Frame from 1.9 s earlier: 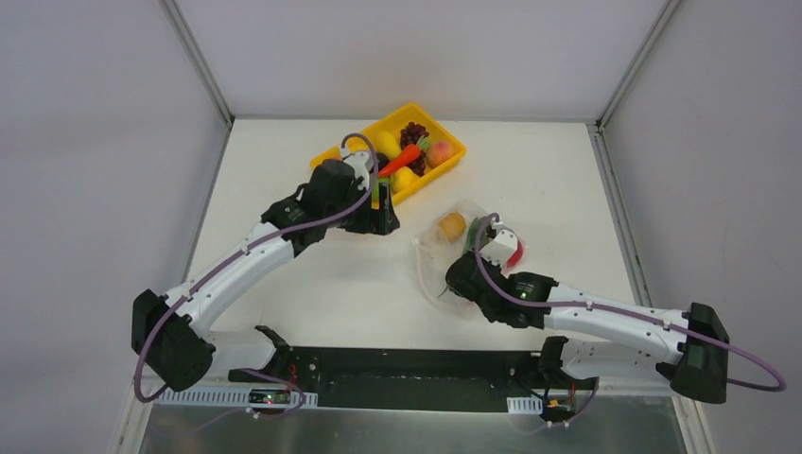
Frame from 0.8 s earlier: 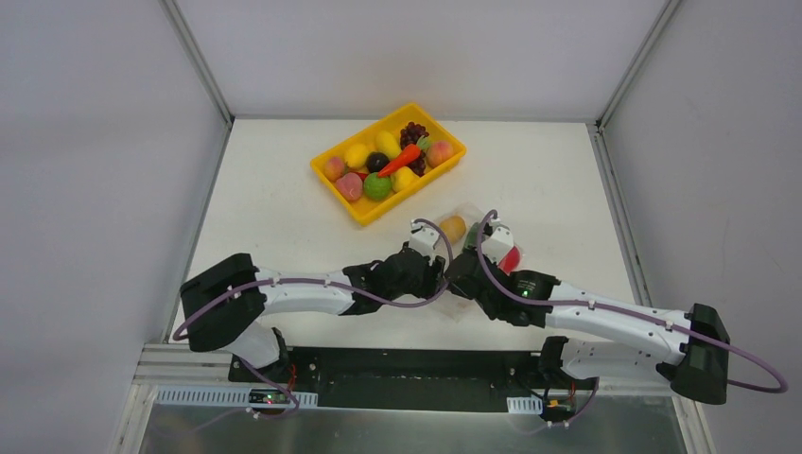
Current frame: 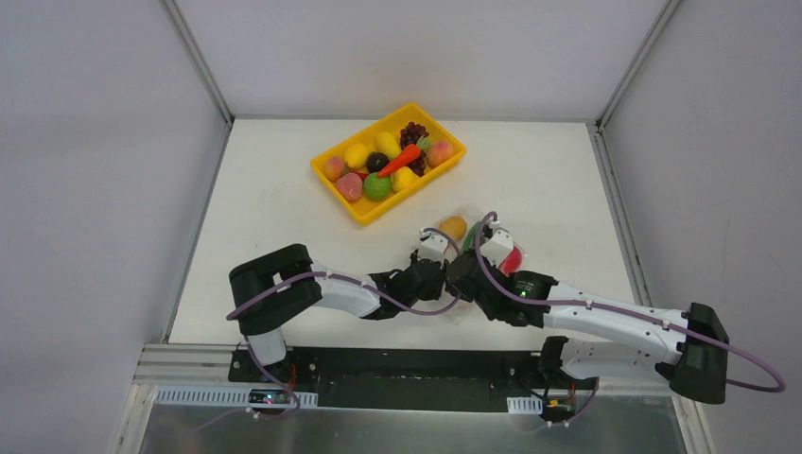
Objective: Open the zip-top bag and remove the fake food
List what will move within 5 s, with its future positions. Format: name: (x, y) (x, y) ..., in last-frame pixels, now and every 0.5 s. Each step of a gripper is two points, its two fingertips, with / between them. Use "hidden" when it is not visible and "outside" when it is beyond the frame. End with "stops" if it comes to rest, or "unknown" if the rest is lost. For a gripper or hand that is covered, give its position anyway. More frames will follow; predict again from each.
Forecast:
long green chili pepper: (467, 250) (460, 252) (439, 263) (368, 246) (357, 215) (362, 185) (365, 165) stops
small orange pumpkin: hidden hidden hidden (476, 270) (476, 270) (476, 270) (476, 270) hidden (462, 286) (449, 282) (449, 283)
round red fruit: (506, 258) (507, 260) (509, 261) (510, 262) (510, 262) (510, 262) (510, 262) (509, 261) (505, 263) (496, 270) (495, 272)
robot's left gripper: (435, 274)/(444, 278) (435, 280)/(435, 281) (417, 289)/(418, 289) (339, 274)/(339, 274) (318, 225)/(318, 225) (350, 167)/(350, 167) (338, 166)/(360, 173) (356, 217)/(378, 219) (416, 271)/(429, 272) (418, 278)/(430, 275) (433, 275)/(444, 271)
robot's right gripper: (447, 276)/(447, 276) (450, 276)/(450, 276) (457, 275)/(457, 275) (460, 278)/(460, 278) (460, 278)/(460, 278) (457, 277)/(457, 277) (456, 278)/(456, 278) (452, 272)/(452, 272) (443, 267)/(443, 267) (428, 263)/(428, 263) (425, 263)/(425, 263)

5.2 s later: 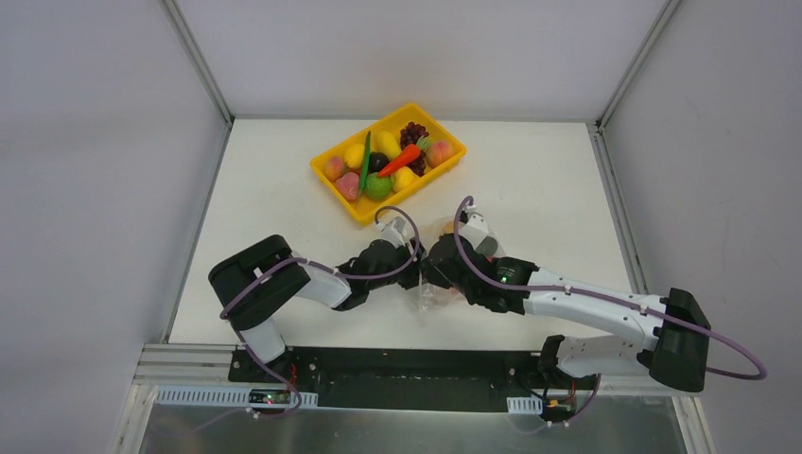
clear zip-top bag: (460, 266) (460, 267) (462, 268) (477, 266) (489, 267) stops
small orange pumpkin: (447, 285) (447, 287) (446, 287) (426, 276) (398, 278) (397, 264) (407, 255) (414, 253) (405, 243) (377, 204) (366, 195)
dark green avocado: (482, 250) (485, 256) (489, 262) (503, 256) (513, 250) stops
round red fruit: (493, 272) hidden hidden (513, 275) (528, 271) stops
yellow-brown potato: (456, 233) hidden hidden (482, 239) (493, 235) stops
robot's left gripper: (436, 275)/(447, 269) (444, 274)/(453, 268) (440, 272)/(448, 268) (412, 267)/(423, 266) (369, 229)/(372, 229) (363, 246)/(392, 249) (373, 246)/(407, 250) (394, 250)/(426, 254) (397, 245)/(418, 247) (357, 181)/(381, 180) (351, 193)/(378, 196)
robot's right gripper: (421, 264)/(421, 264) (413, 268)/(413, 268) (426, 267)/(426, 267) (450, 271)/(450, 271) (460, 276)/(460, 276) (459, 278)/(459, 278) (458, 282)/(458, 282) stops

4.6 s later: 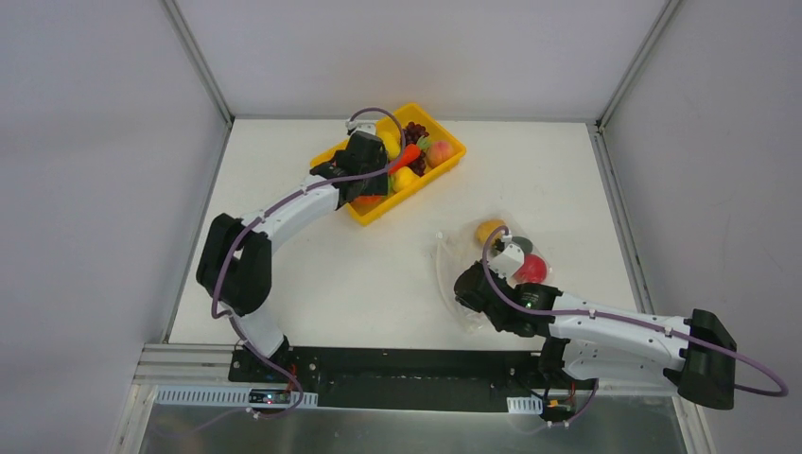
clear zip-top bag: (490, 270) (490, 270) (490, 270) (476, 272) (459, 272) (454, 270) (455, 268) (457, 270) stops
dark green avocado: (514, 248) (514, 248) (513, 250) (505, 257) (489, 262) (483, 263) (482, 263) (486, 259) (479, 264) (477, 265) (468, 267)
round red fruit: (530, 270) (530, 270) (529, 270) (517, 276) hidden hidden hidden hidden (490, 290) stops
yellow-brown potato: (491, 232) (491, 232) (491, 233) (483, 238) (471, 241) (467, 242) hidden hidden (469, 242) stops
robot's left gripper: (356, 185)/(379, 186) (348, 194)/(380, 198) (346, 182)/(382, 181) (378, 256)/(405, 258) (399, 265)/(413, 263) (407, 277)/(413, 273) (421, 268)/(429, 263) (434, 276)/(445, 270) (426, 278)/(437, 271) stops
robot's right gripper: (458, 285)/(458, 285) (458, 286)/(458, 286) (457, 284)/(457, 284) (448, 277)/(448, 277) (418, 276)/(418, 276) (418, 268)/(418, 268) (418, 264)/(418, 264) (419, 268)/(419, 268) (448, 251)/(463, 259) (494, 229)/(512, 246) (488, 256)/(488, 257)

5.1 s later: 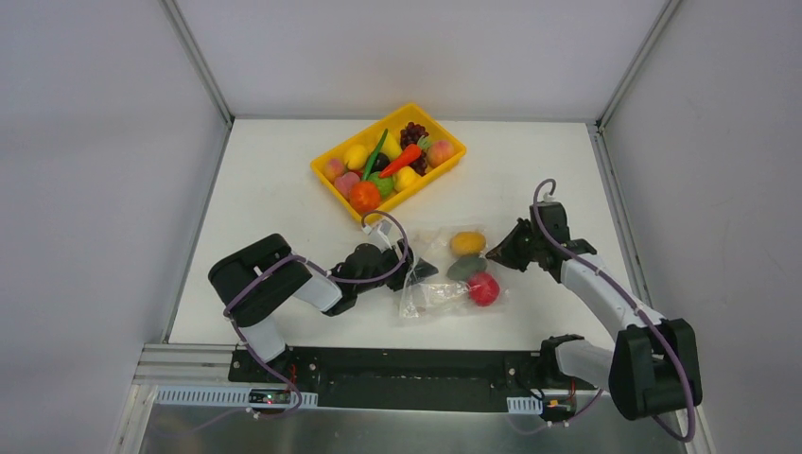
dark green avocado: (466, 267) (458, 270) (454, 272) (455, 270) (450, 272) (437, 276) (412, 275) (367, 263) (358, 184) (359, 142) (361, 152)
round red fruit: (482, 290) (466, 296) (459, 300) (454, 298) (446, 298) (448, 304) (455, 309) (462, 311) stops
yellow-brown potato: (467, 243) (466, 249) (466, 253) (470, 254) (471, 258) stops
robot's left gripper: (423, 275)/(435, 269) (427, 276)/(439, 270) (435, 280)/(447, 274) (438, 271)/(450, 264) (439, 269)/(453, 262) (439, 268)/(450, 263) (410, 267)/(423, 264) (355, 254)/(369, 251) (337, 177)/(352, 172) (349, 135)/(364, 132) (355, 143)/(376, 142)
robot's right gripper: (487, 254)/(487, 254) (483, 257)/(483, 257) (484, 277)/(484, 277) (478, 280)/(478, 280) (469, 289)/(469, 289) (469, 290)/(469, 290) (493, 286)/(493, 286) (493, 261)/(512, 279) (514, 246)/(539, 268) stops

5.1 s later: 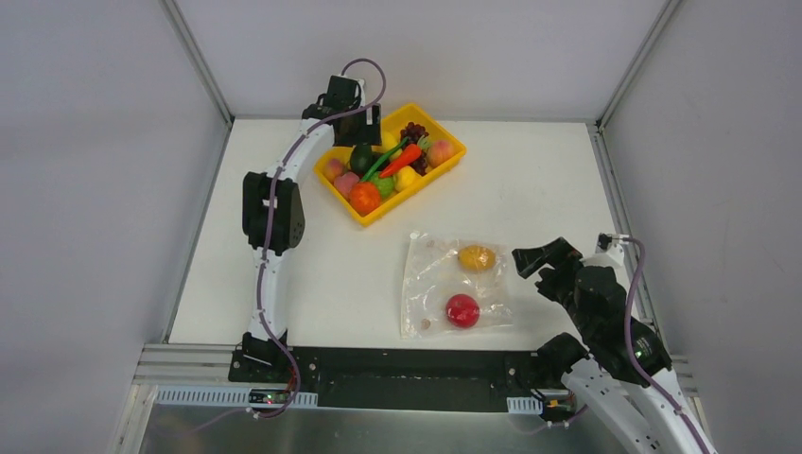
round red fruit: (462, 311) (462, 311) (462, 311) (462, 311) (465, 311) (467, 311) (469, 313) (467, 314) (460, 312) (445, 309) (441, 310)
robot's left gripper: (354, 145)/(381, 144) (352, 135)/(383, 132) (359, 219)/(379, 216) (376, 270)/(386, 269) (408, 283)/(417, 283) (427, 287)/(436, 286) (445, 313)/(460, 311) (451, 318)/(474, 316) (455, 315)/(469, 314) (428, 311)/(445, 313) (416, 309)/(445, 314)
robot's right gripper: (515, 250)/(540, 268) (507, 252)/(534, 269) (495, 260)/(520, 281) (486, 274)/(510, 298) (483, 281)/(506, 305) (478, 285)/(499, 309) (473, 285)/(491, 308) (470, 285)/(485, 308) stops

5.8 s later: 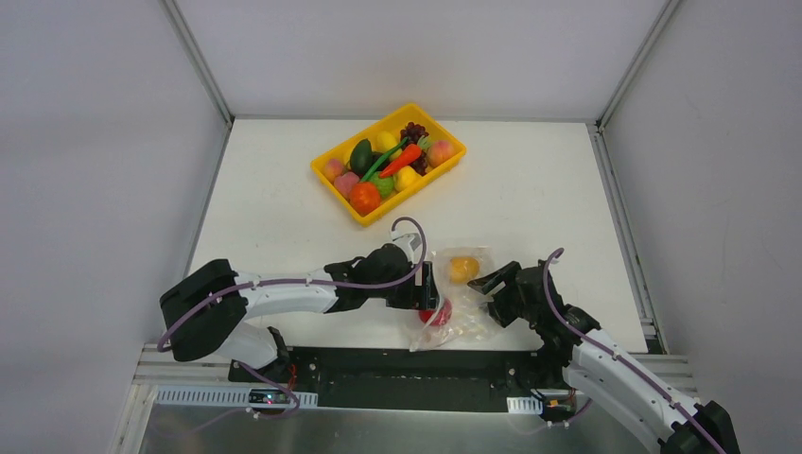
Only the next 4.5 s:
round red fruit: (435, 311) (431, 308) (412, 302) (375, 264) (366, 217) (377, 171) (382, 153) stops
robot's left gripper: (419, 303)/(442, 305) (421, 305)/(446, 305) (414, 302)/(433, 303) (360, 269)/(381, 268) (358, 190)/(380, 187) (370, 153)/(392, 151) (370, 148)/(401, 147) (362, 136)/(394, 134) (336, 181)/(361, 167) (364, 272)/(383, 268)
robot's right gripper: (470, 284)/(481, 304) (469, 284)/(480, 304) (469, 284)/(480, 304) (469, 284)/(481, 305) (475, 277)/(493, 299) (475, 276)/(495, 294) (474, 277)/(494, 296) (474, 278)/(494, 297) (474, 279)/(495, 298) (476, 273)/(499, 292)

